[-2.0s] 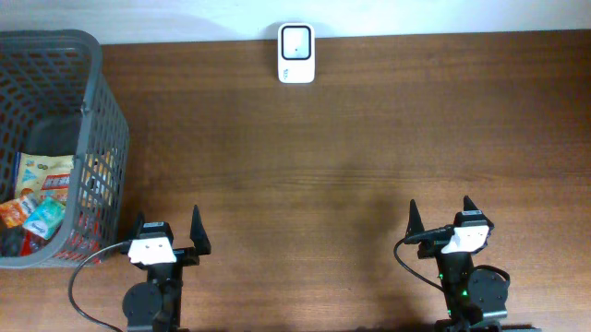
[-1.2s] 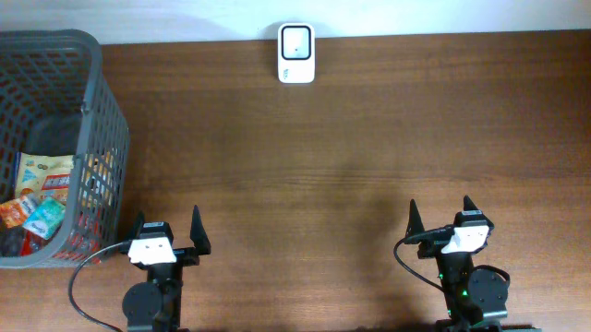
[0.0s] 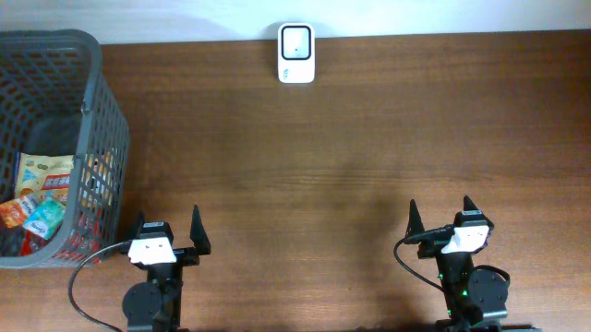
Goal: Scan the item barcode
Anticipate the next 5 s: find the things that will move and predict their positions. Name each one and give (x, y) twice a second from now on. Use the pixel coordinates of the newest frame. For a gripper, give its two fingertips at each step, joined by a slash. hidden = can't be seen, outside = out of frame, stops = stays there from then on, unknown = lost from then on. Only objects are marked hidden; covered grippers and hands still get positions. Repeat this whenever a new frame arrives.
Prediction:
robot's left gripper: (140, 212)/(190, 206) (140, 212)/(190, 206) (140, 212)/(190, 206) (186, 201)/(239, 235) (152, 169)/(215, 200) (73, 119)/(140, 103) outside (6, 181)/(34, 136) (36, 187)/(63, 149) (68, 182)/(86, 158) (73, 174)/(73, 174)

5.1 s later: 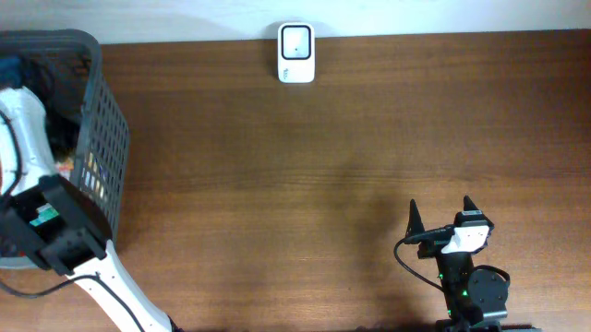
yellow snack bag: (61, 172) (42, 148) (67, 159) (63, 156) (32, 136) (89, 125) (281, 127) (297, 163) (299, 168) stops
teal tissue pack: (44, 216) (55, 203) hidden hidden hidden (60, 201) (60, 201) (60, 201) (61, 200) stops
robot's left gripper: (59, 159)/(59, 159) (16, 129)/(16, 129) (37, 169)/(65, 132) (75, 162)/(86, 143) (26, 133)/(26, 133) (42, 37)/(42, 37) (283, 91)/(283, 91) (280, 108)/(319, 119) (163, 45)/(223, 34) outside outside/(14, 156)

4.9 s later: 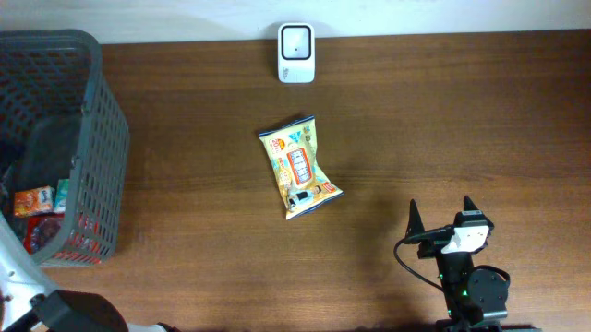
teal tissue pack: (64, 196) hidden hidden hidden (152, 37) (317, 83) hidden (356, 158) stops
robot's left gripper: outside/(0, 154) (32, 198)/(65, 179) (64, 202)/(78, 197) (11, 122)/(11, 122) (184, 37)/(184, 37) (326, 112)/(326, 112) (341, 138)/(359, 138) (297, 89)/(344, 89) (93, 87)/(148, 57) outside (6, 198)/(28, 161)

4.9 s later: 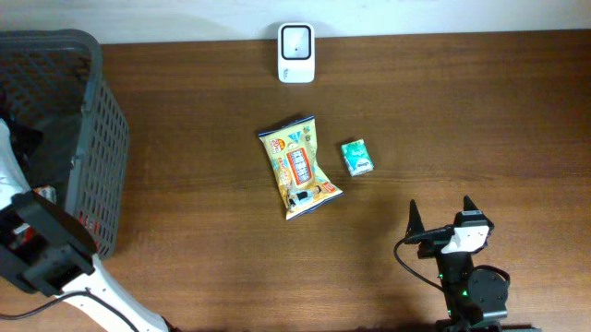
orange tissue pack: (34, 201) hidden (11, 122) (242, 92) (325, 142) (331, 156) stops
red Hacks candy bag: (59, 236) (59, 236) (59, 236) (59, 236) (59, 236) (59, 236) (59, 236) (59, 236) (59, 236) (73, 231) (143, 206)
robot's left gripper: outside/(22, 155) (32, 205)/(44, 183) (24, 146)/(24, 146) (254, 70)/(254, 70) (330, 137)/(344, 139) (222, 59)/(276, 53) outside (30, 209)/(58, 176) (50, 236)/(76, 206) (51, 211)/(51, 211) (80, 17)/(80, 17)

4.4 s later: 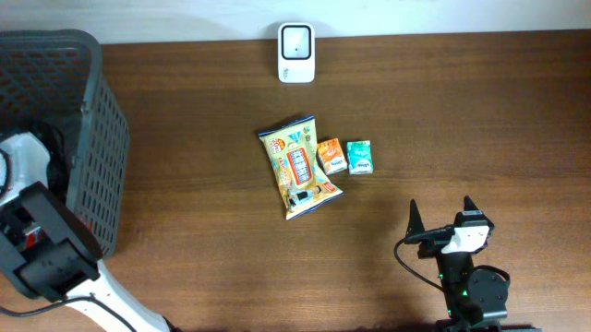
red Hacks candy bag: (59, 236) (129, 211) (200, 186) (254, 166) (248, 167) stops
robot's left gripper: (62, 225)/(62, 225) (37, 44)/(37, 44) (265, 85)/(265, 85) (246, 127)/(286, 131) (183, 56)/(246, 57) (172, 197)/(229, 198) (169, 220)/(224, 222) (172, 206)/(227, 206) (181, 201)/(233, 198) (124, 220)/(177, 197) (124, 224)/(178, 201)
robot's right gripper: (414, 202)/(463, 198) (414, 202)/(463, 198) (414, 202)/(463, 198) (414, 202)/(463, 198) (414, 202)/(463, 198) (414, 202)/(463, 198) (414, 202)/(463, 198) (415, 202)/(464, 197) (383, 227)/(426, 191) (355, 203)/(374, 164) (369, 159)/(405, 161)

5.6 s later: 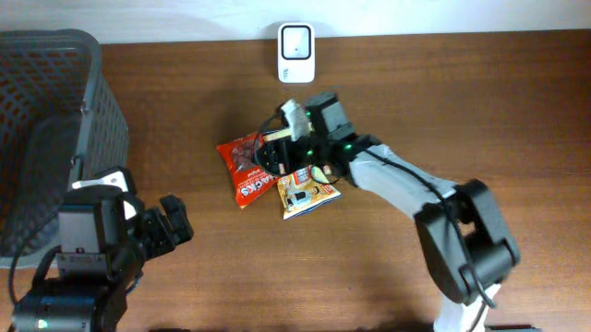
red Hacks candy bag: (248, 167) (248, 167) (260, 168) (286, 159) (351, 127) (416, 160) (440, 167) (441, 165) (443, 166) (443, 164) (415, 140)
robot's right gripper: (253, 159)/(277, 150) (246, 177)/(268, 167) (273, 173)/(275, 173) (283, 171)/(283, 171) (353, 141)/(354, 141) (467, 159)/(467, 159) (445, 162)/(445, 162) (395, 157)/(438, 160) (406, 179)/(446, 165) (426, 164)/(448, 159) (409, 125)/(410, 125)

